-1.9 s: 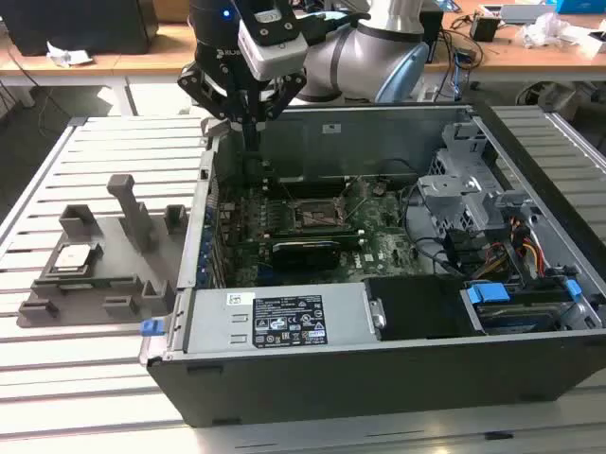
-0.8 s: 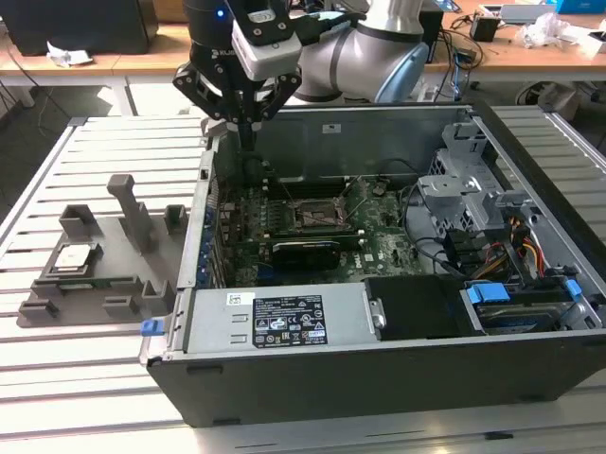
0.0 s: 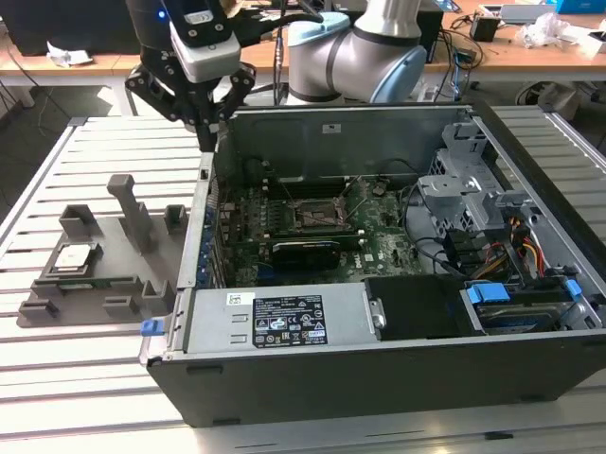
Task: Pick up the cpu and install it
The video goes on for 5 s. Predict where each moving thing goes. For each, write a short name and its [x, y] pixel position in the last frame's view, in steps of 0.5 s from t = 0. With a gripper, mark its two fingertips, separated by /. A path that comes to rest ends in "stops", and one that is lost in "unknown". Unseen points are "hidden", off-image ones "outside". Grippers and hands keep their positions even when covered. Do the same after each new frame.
gripper: [210, 156]/[209, 156] [192, 157]/[191, 157] [173, 158]/[173, 158] [152, 159]/[151, 159] [135, 160]/[134, 160] [119, 161]/[118, 161] [98, 162]/[98, 162] [78, 163]/[77, 163] [55, 164]/[54, 164] [36, 165]/[36, 165] [16, 166]/[15, 166]

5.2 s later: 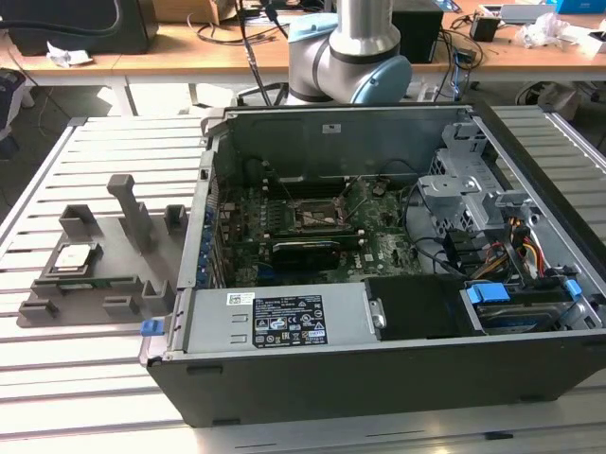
gripper: [10, 167]/[10, 167] outside outside outside outside outside outside outside outside outside outside

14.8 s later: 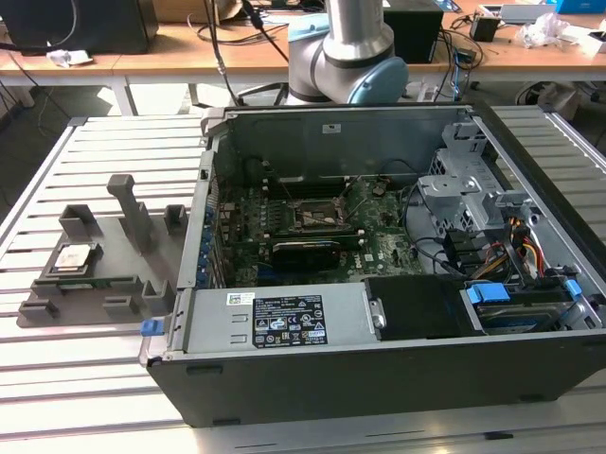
gripper: outside outside outside outside [6, 175]/[6, 175] [16, 177]/[16, 177] [16, 177]/[16, 177] [16, 177]/[16, 177] [17, 177]/[16, 177] [17, 177]/[16, 177] [27, 177]/[6, 177]

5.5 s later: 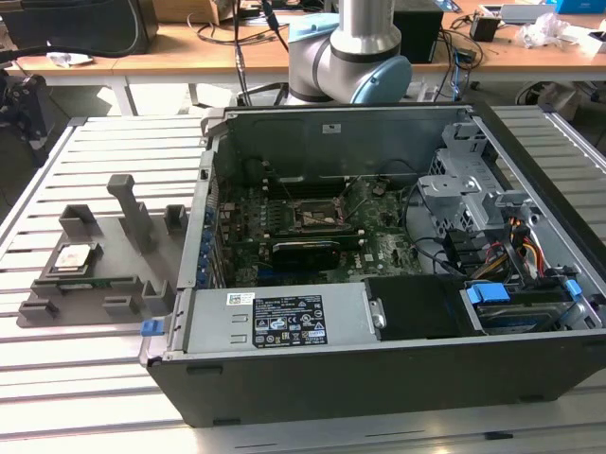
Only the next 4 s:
gripper: [40, 174]/outside [39, 178]/outside [47, 177]/outside [47, 177]/outside [46, 178]/outside [45, 179]/outside [44, 180]/outside [45, 183]/outside [45, 186]/outside

